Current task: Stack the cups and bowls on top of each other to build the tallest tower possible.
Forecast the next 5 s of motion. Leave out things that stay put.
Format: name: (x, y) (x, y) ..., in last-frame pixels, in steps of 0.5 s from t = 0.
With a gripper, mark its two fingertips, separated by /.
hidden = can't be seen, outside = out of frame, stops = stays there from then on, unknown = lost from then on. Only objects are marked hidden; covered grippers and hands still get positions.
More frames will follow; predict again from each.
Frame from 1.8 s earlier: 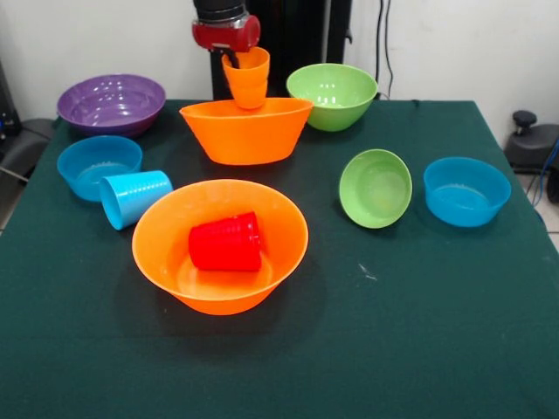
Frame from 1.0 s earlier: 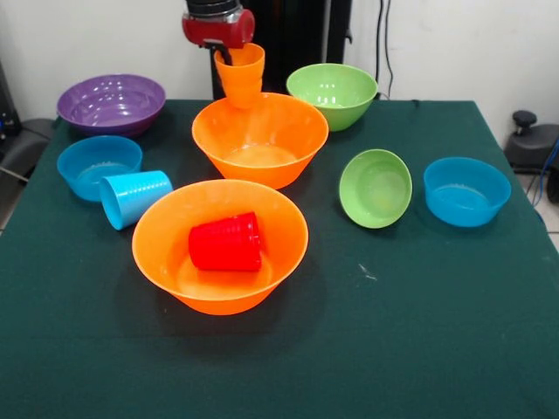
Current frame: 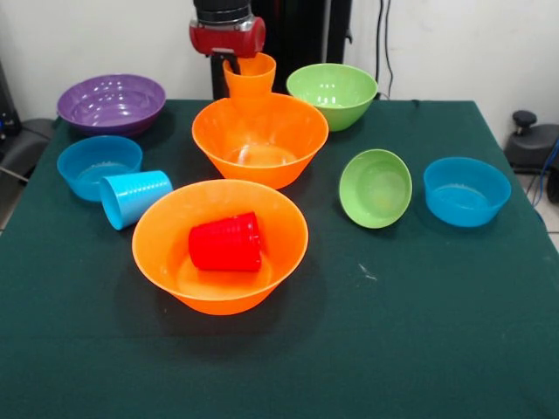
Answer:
orange cup: (250, 84) (238, 97) (241, 100) (257, 101) (260, 109) (259, 120) (258, 135) stops
gripper: (238, 96)/(238, 96) (227, 109)/(227, 109) (228, 113)/(228, 113) (245, 113)/(245, 113) (245, 118)/(245, 118) (245, 130)/(245, 130) (256, 132)/(233, 129) (253, 131)/(230, 127) (246, 126)/(222, 123) (234, 108)/(210, 104) (234, 98)/(210, 94)

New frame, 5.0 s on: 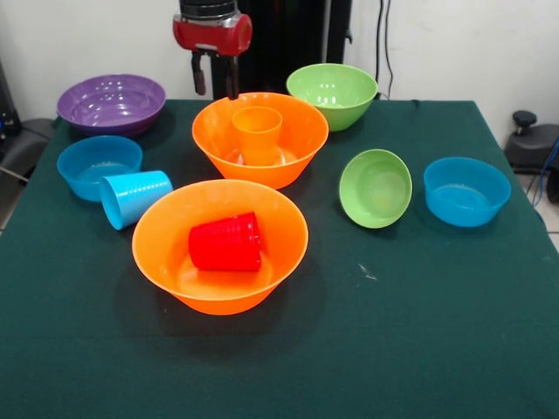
gripper: (232, 99)/(209, 95) (220, 100)/(198, 95) (208, 94)/(187, 90) (202, 84)/(181, 81) (190, 83)/(171, 80) (183, 83)/(164, 80) (190, 87)/(170, 85) (197, 101)/(176, 99) (197, 99)/(173, 97) (143, 77)/(119, 71) (151, 75)/(126, 68)

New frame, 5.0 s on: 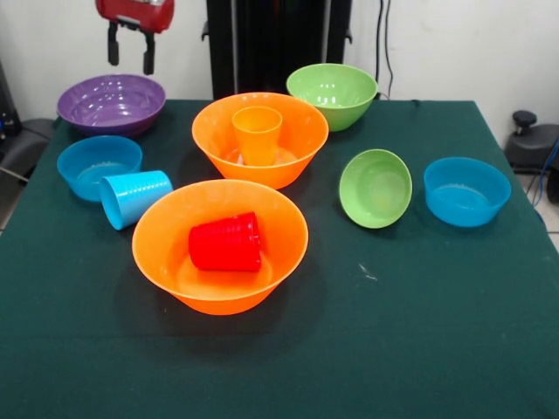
gripper: (151, 75)/(126, 68) (168, 82)/(142, 75) (161, 90)/(137, 83) (165, 101)/(140, 94) (165, 105)/(141, 99) (162, 109)/(138, 103) (162, 114)/(138, 108) (162, 121)/(138, 115) (155, 120)/(130, 113) (132, 109)/(108, 100) (131, 108)/(106, 99)

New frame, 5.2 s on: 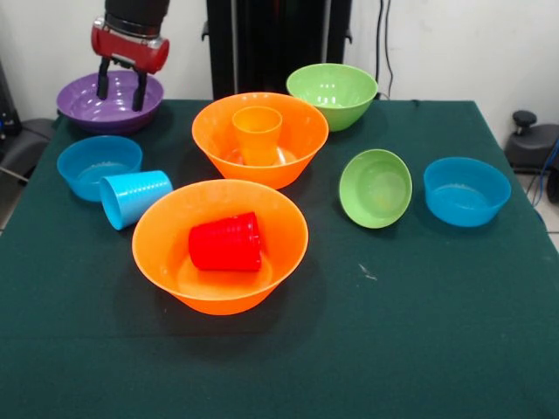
purple bowl: (110, 102) (110, 102) (110, 102) (110, 102) (107, 103) (107, 103) (103, 102) (99, 99) (101, 98) (111, 90) (122, 79)
gripper: (139, 111)/(114, 102) (161, 116)/(137, 109) (168, 117)/(144, 110) (173, 118)/(150, 112) (159, 110)/(159, 110) (158, 109)/(158, 109) (153, 109)/(153, 109) (139, 98)/(139, 98) (147, 95)/(147, 95) (158, 91)/(158, 91) (160, 76)/(160, 76)

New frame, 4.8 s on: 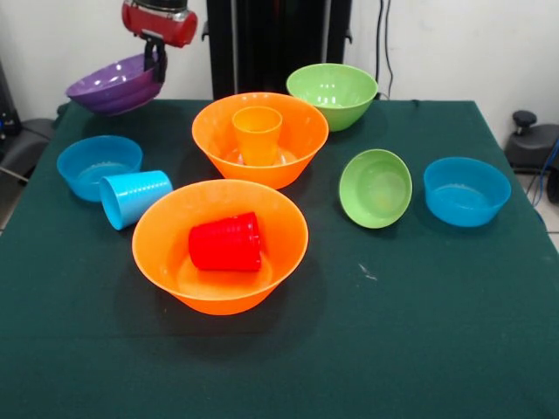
purple bowl: (117, 85) (128, 72) (153, 72) (176, 78) (191, 65) (194, 44) (228, 65) (232, 71) (224, 69) (220, 58) (214, 47)
gripper: (159, 82)/(159, 82) (170, 68)/(170, 68) (196, 67)/(196, 67) (226, 72)/(226, 72) (237, 47)/(237, 47) (240, 32)/(240, 32) (280, 53)/(280, 53) (286, 66)/(286, 66) (277, 62)/(277, 62) (277, 48)/(277, 48) (269, 37)/(269, 37)

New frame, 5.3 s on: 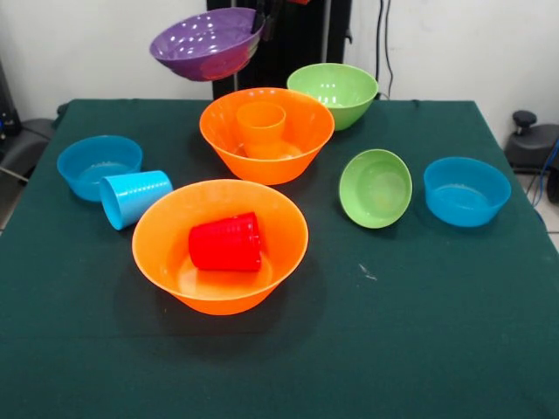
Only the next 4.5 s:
purple bowl: (207, 44) (208, 52) (207, 52) (207, 56) (210, 67) (214, 74) (217, 74) (223, 75) (233, 76) (242, 76)
gripper: (264, 39)/(264, 39) (266, 48)/(266, 48) (266, 52)/(266, 52) (262, 52)/(262, 52) (267, 66)/(267, 66) (269, 75)/(269, 75) (272, 75)/(272, 75) (274, 76)/(274, 76) (285, 79)/(285, 79) (297, 80)/(297, 80)

